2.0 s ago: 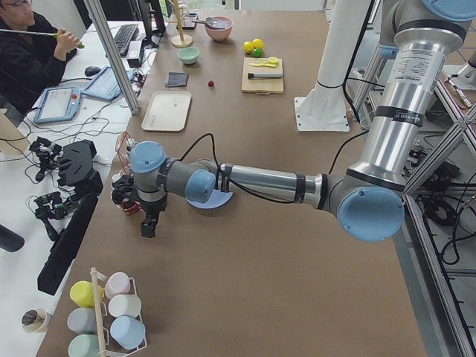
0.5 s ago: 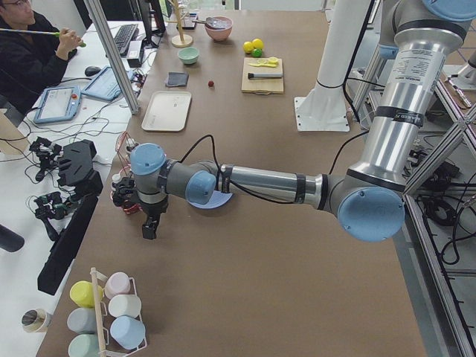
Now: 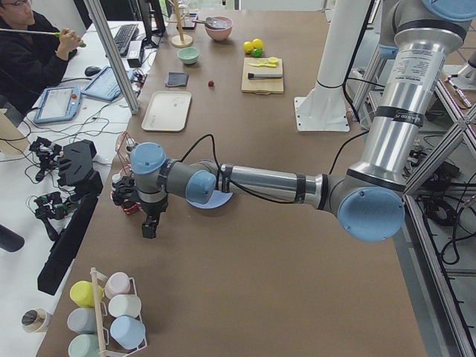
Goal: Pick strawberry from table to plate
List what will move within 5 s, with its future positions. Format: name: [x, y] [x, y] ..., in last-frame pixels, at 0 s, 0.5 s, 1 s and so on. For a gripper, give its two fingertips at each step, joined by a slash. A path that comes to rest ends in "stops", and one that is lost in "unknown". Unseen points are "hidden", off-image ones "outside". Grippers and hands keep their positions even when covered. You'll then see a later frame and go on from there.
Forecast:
robot's left gripper: [153, 236]/[162, 213] [153, 235]/[163, 212] [154, 235]/[164, 212] [154, 234]/[164, 211] [153, 234]/[164, 211] [155, 230]/[169, 208] [165, 219]/[174, 197] [186, 210]/[192, 189] [195, 211]/[200, 192] [198, 212]/[203, 196] [202, 211]/[204, 201]
robot's right gripper: [224, 7]/[224, 1] [225, 7]/[224, 1] [225, 7]/[224, 1] [224, 6]/[223, 0] [223, 6]/outside [219, 8]/[217, 3] [217, 14]/[217, 9] [214, 19]/[214, 14] [210, 30]/[211, 26] [212, 41]/[212, 36] [212, 43]/[212, 38]

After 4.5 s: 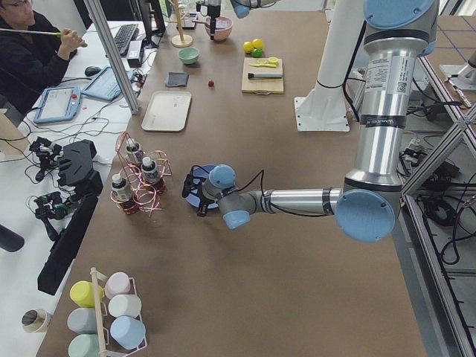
blue plate: [209, 187] [211, 184] [212, 178] [208, 149] [210, 128] [221, 116] [233, 103] [240, 98] [241, 102] [243, 106] [244, 107]
robot's left gripper: [199, 212]/[203, 196] [202, 211]/[204, 201] [203, 201]/[204, 200] [199, 173]/[199, 173] [207, 151]/[207, 150] [224, 129]/[224, 128] [240, 113]/[240, 112] [243, 113]/[243, 112] [247, 119]/[247, 118] [245, 122]/[244, 117] [243, 124]/[240, 109]
robot's right gripper: [212, 41]/[212, 36] [212, 43]/[212, 38] [211, 44]/[212, 39] [210, 49]/[211, 43] [212, 61]/[211, 55] [215, 72]/[214, 65] [214, 76]/[213, 68] [212, 82]/[211, 74] [211, 83]/[210, 75] stops

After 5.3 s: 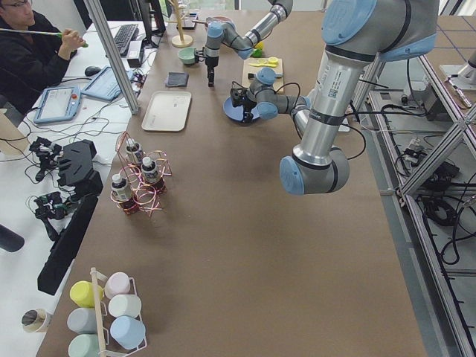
red strawberry: [211, 83] [211, 83] [211, 83] [210, 79] [212, 76] [218, 81] [235, 94] [239, 99] [243, 104] [246, 108] [247, 109]
robot's left gripper: [242, 123]/[239, 108] [241, 123]/[238, 108] [241, 122]/[238, 106] [237, 120]/[234, 104] [220, 137]/[219, 121] [198, 155]/[200, 140] [191, 173]/[195, 157] [191, 183]/[195, 165] [191, 190]/[196, 172] stops
robot's right gripper: [210, 88]/[209, 80] [209, 88]/[208, 81] [209, 87]/[208, 83] [206, 81]/[206, 79] [210, 78]/[210, 76] [217, 86]/[216, 83] [232, 98]/[231, 95] [244, 107]/[244, 104] [245, 108]/[244, 105] [244, 109]/[243, 102] [234, 85]/[234, 76]

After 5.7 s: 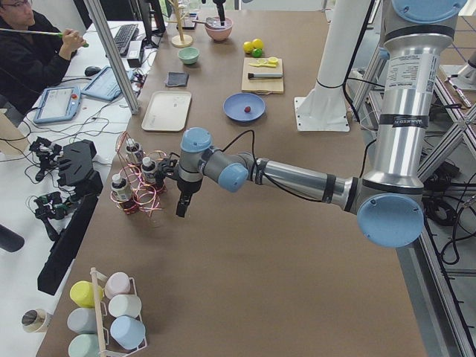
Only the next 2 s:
robot's left gripper: [182, 215]/[189, 196] [178, 239]/[188, 217] [186, 262]/[195, 237] [188, 267]/[196, 242] [187, 267]/[196, 242]
robot's right gripper: [223, 28]/[220, 19] [226, 13]/[224, 6] [228, 10]/[227, 3] stops

